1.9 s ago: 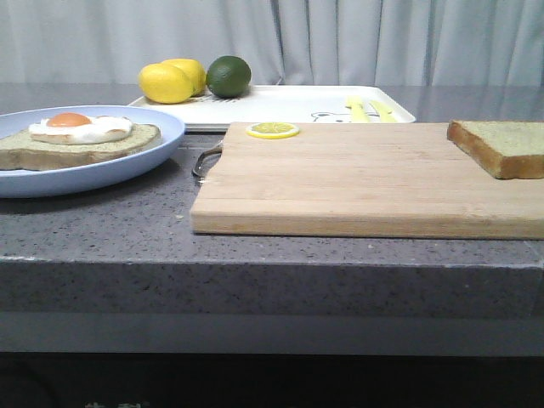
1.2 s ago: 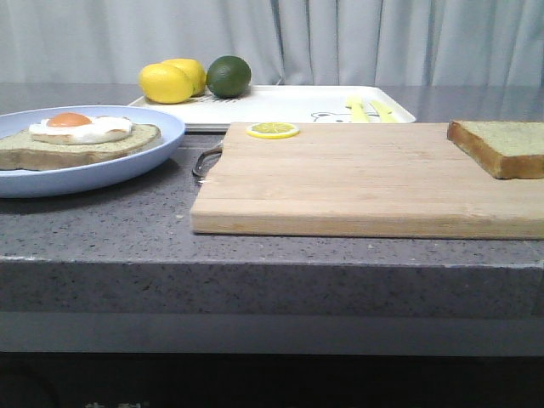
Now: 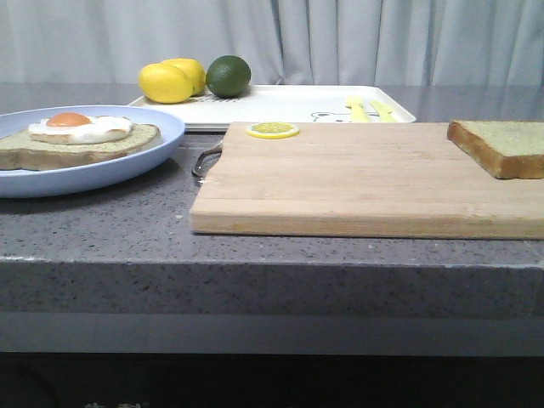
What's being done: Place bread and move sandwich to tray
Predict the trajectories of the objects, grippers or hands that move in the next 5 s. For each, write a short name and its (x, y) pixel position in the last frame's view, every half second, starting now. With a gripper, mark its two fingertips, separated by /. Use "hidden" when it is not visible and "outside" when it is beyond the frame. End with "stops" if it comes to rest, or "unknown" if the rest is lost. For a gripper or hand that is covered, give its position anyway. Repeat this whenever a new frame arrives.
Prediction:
plain bread slice: (515, 147) (515, 147) (515, 147) (515, 147) (515, 147) (514, 146) (510, 139) (488, 64) (268, 1) (83, 16) (49, 74)

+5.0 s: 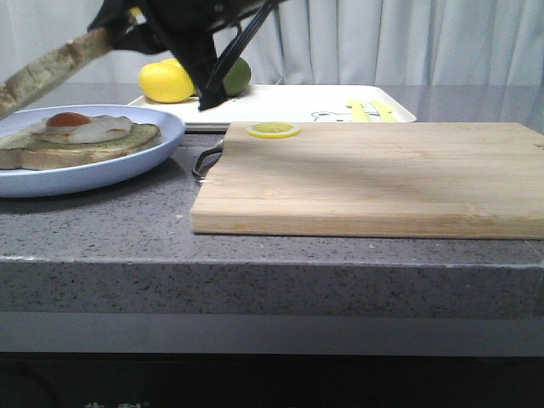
plain bread slice: (49, 74) (58, 88) (68, 101) (73, 110) (72, 110) (72, 110) (72, 110) (73, 110) (74, 109) (75, 109) hidden
light blue plate: (66, 153) (66, 153) (66, 153) (66, 153) (66, 153) (66, 153) (66, 153) (67, 152) (68, 151) (69, 151) (124, 73)
bread slice with fried egg: (74, 145) (74, 145) (74, 145) (74, 145) (74, 145) (74, 145) (74, 145) (75, 144) (76, 143) (77, 143) (130, 65)
right gripper: (88, 30)/(109, 46) (112, 19)/(144, 47) (136, 8)/(179, 48) (150, 2)/(200, 49) outside outside outside outside outside outside outside

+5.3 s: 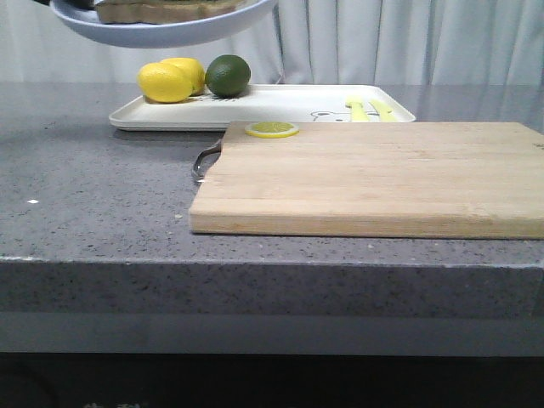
light blue plate: (164, 17) (191, 59) (217, 101) stops
bread slice with fried egg: (168, 8) (195, 50) (222, 92) stops
left gripper: (94, 8)/(85, 19) (127, 44)/(112, 60) (161, 81)/(139, 101) outside outside outside outside outside outside outside outside

